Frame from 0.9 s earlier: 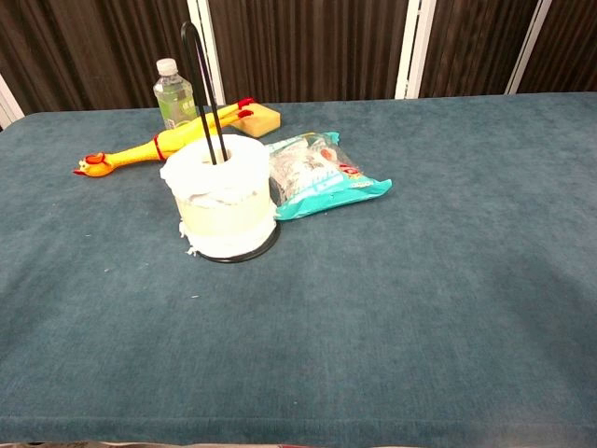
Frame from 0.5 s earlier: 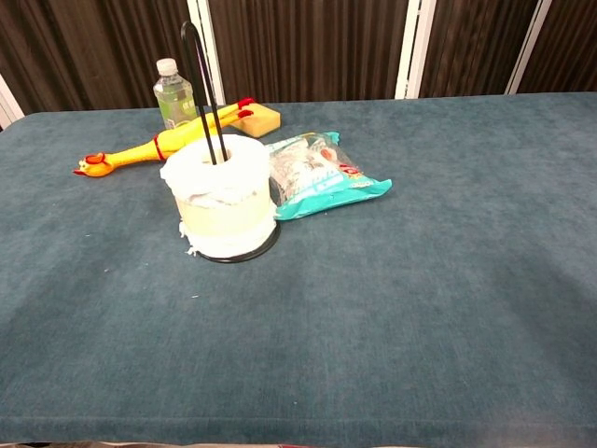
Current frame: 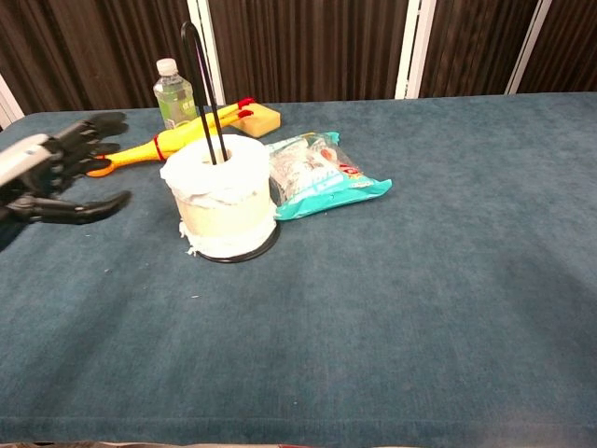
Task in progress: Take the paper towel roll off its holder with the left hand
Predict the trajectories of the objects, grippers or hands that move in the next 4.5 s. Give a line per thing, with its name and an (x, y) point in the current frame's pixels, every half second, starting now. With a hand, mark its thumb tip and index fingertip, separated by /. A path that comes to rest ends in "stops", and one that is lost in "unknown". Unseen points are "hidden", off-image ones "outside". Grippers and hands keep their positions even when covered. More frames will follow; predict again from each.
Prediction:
white paper towel roll: (222, 196) (223, 196) (234, 193) (227, 154) (203, 73) (75, 10) (46, 87) (88, 165) (116, 208) (113, 209)
black wire towel holder: (222, 169) (222, 169) (229, 166) (230, 161) (230, 156) stops
left robot hand: (129, 195)/(124, 116) (205, 204)/(190, 139) (234, 201)/(215, 137) (226, 158)/(202, 98) (201, 61)/(167, 25) outside (31, 114)/(7, 39) (79, 175)/(63, 101) (86, 211)/(74, 132) (42, 196)/(28, 111)

